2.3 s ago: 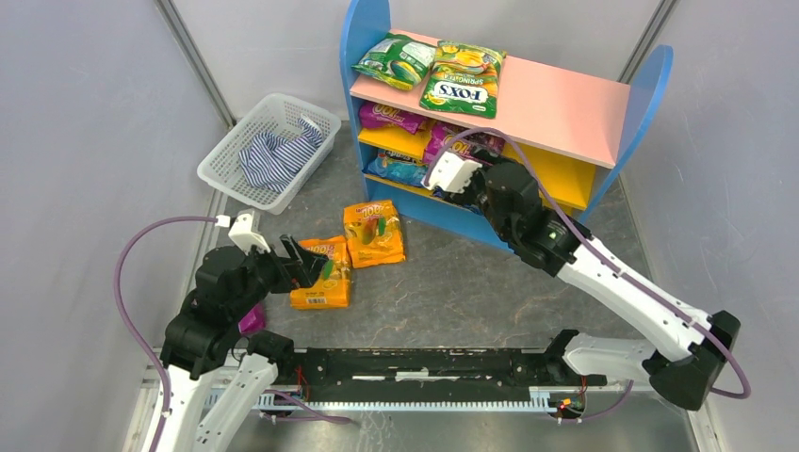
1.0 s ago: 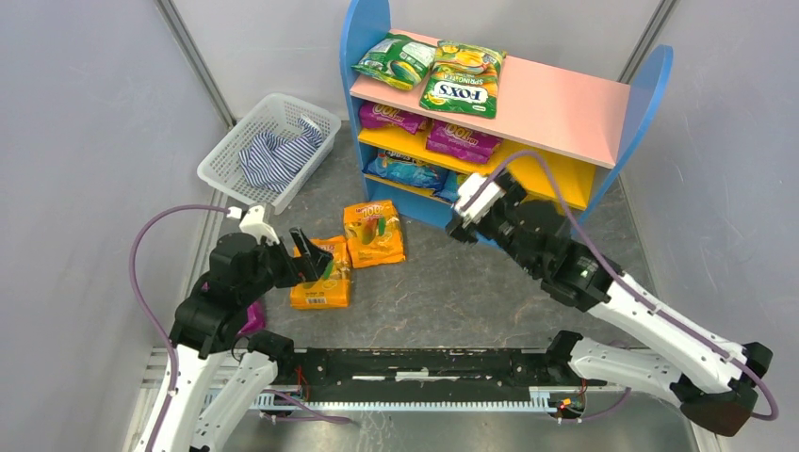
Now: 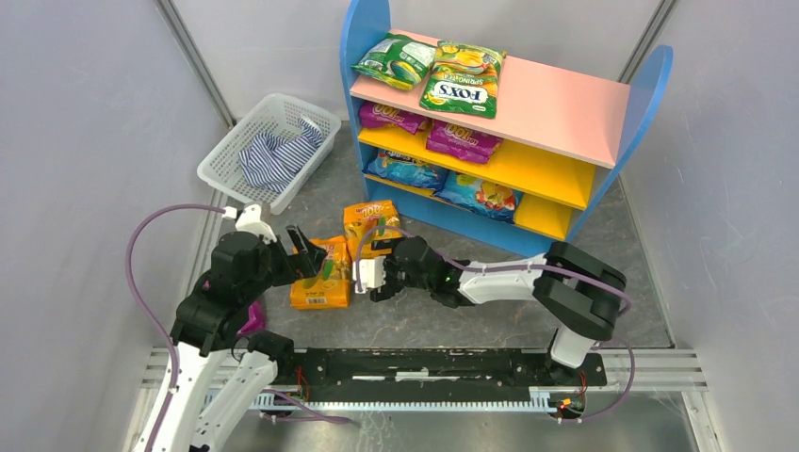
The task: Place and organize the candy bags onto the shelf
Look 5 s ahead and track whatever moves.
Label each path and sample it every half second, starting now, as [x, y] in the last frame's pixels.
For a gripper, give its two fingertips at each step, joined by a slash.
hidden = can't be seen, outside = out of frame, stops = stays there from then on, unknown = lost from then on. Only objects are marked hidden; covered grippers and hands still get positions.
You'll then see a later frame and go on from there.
orange candy bag: [373, 234] [373, 234] [374, 234] [390, 235] [401, 225] [401, 210] [400, 198] [398, 193] stops
robot's right gripper: [378, 277]/[378, 245] [377, 263]/[377, 237] [373, 247]/[373, 241] [392, 246]/[393, 242] [405, 232]/[406, 229] [400, 209]/[400, 207] [395, 195]/[395, 193] [390, 192]/[394, 182] [383, 209]/[392, 189] [388, 203]/[393, 192] [391, 194]/[395, 187]

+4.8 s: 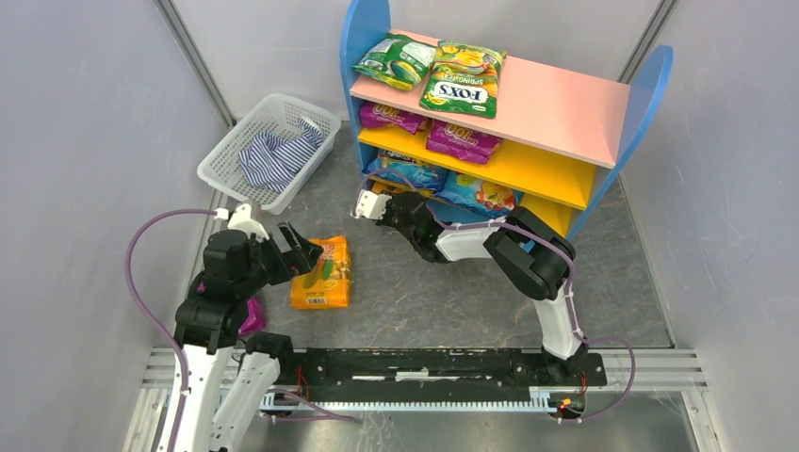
orange candy bag: [321, 272] [321, 272] [321, 272] [321, 272] [321, 272] [322, 272] [334, 273] [380, 269] [427, 237] [434, 219] [422, 230]
robot's left gripper: [290, 258]/[320, 248] [288, 258]/[319, 248] [278, 257]/[310, 247] [254, 261]/[285, 245] [253, 263]/[284, 246] [255, 262]/[286, 246] stops
robot's right gripper: [391, 201]/[395, 193] [384, 210]/[391, 194] [369, 282]/[380, 248] [325, 326]/[323, 288] [316, 320]/[311, 291] [316, 304]/[314, 290] [329, 292]/[329, 290] [379, 272]/[379, 271] [422, 232]/[422, 231] [429, 212]/[429, 212] [410, 238]/[412, 226]

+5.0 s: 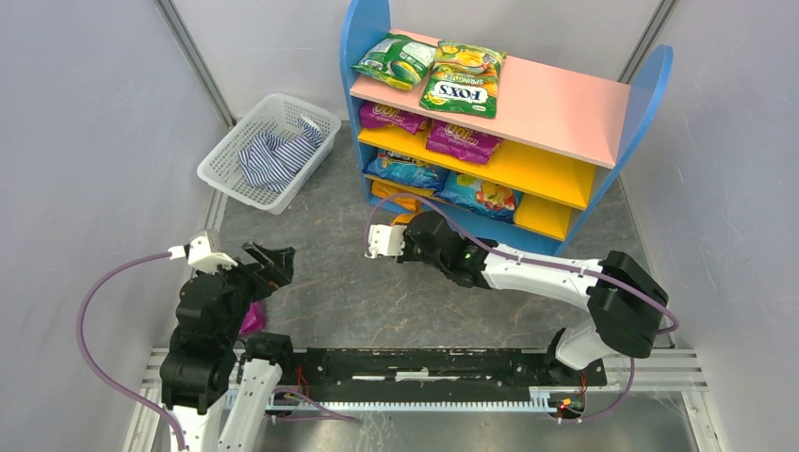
orange candy bag: [422, 230] [422, 241] [425, 244] [434, 243] [447, 228] [449, 216] [447, 211] stops
robot's right gripper: [410, 236]/[412, 227] [401, 271]/[421, 241] [411, 271]/[422, 251] [428, 260]/[433, 249] [445, 231]/[449, 222] [452, 209]/[454, 202] [439, 231]/[446, 203] [446, 227]/[453, 208] [454, 216]/[458, 205] [426, 235]/[446, 207] [426, 250]/[452, 221]

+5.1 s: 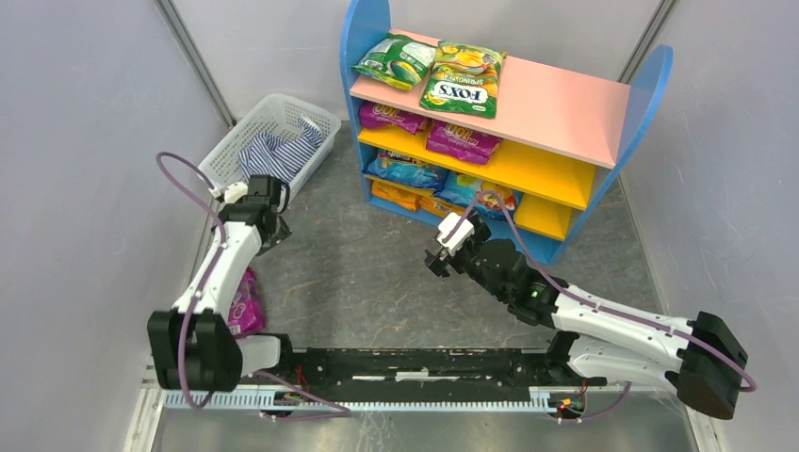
purple candy bag: [242, 303] [246, 293] [262, 282] [345, 275] [380, 290] [380, 290] [384, 286] [397, 277] [397, 272] stops
robot's left gripper: [240, 261]/[270, 240] [235, 278]/[252, 265] [280, 252]/[280, 252] [382, 276]/[382, 276] [383, 299]/[409, 299] [336, 287]/[367, 274] [344, 286]/[365, 273] [387, 308]/[409, 302] [340, 268]/[370, 256] [279, 242]/[314, 225] [265, 244]/[299, 227]
robot's right gripper: [426, 250]/[452, 221] [427, 251]/[454, 221] [433, 245]/[462, 218] [442, 242]/[474, 219] [443, 255]/[473, 230] [415, 292]/[434, 264] [409, 309]/[426, 286] [430, 270]/[453, 251] [420, 292]/[436, 259] [386, 317]/[394, 280] [388, 303]/[393, 272]

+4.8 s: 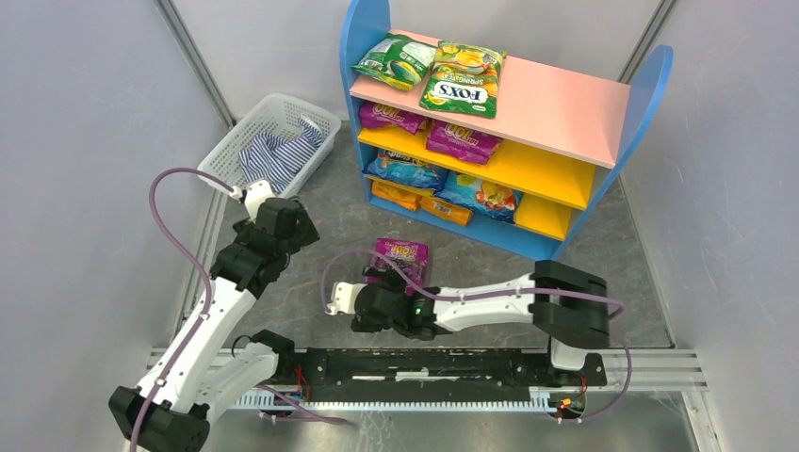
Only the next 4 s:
purple candy bag: [398, 271] [399, 267] [422, 250] [473, 212] [519, 179] [544, 161] [540, 153] stops
robot's left gripper: [271, 243]/[305, 227] [265, 241]/[299, 224] [267, 239]/[300, 223] [270, 237]/[303, 221] [271, 236]/[304, 220] [275, 236]/[307, 221] [278, 233]/[310, 219] [295, 231]/[327, 222] [265, 174]/[294, 183]
robot's right gripper: [379, 308]/[386, 274] [392, 291]/[394, 279] [407, 267]/[408, 265] [464, 214]/[465, 212] [529, 174]/[530, 172] [538, 156]/[539, 154] [522, 164]/[534, 141] [504, 207]/[540, 175] [563, 213]/[613, 192]

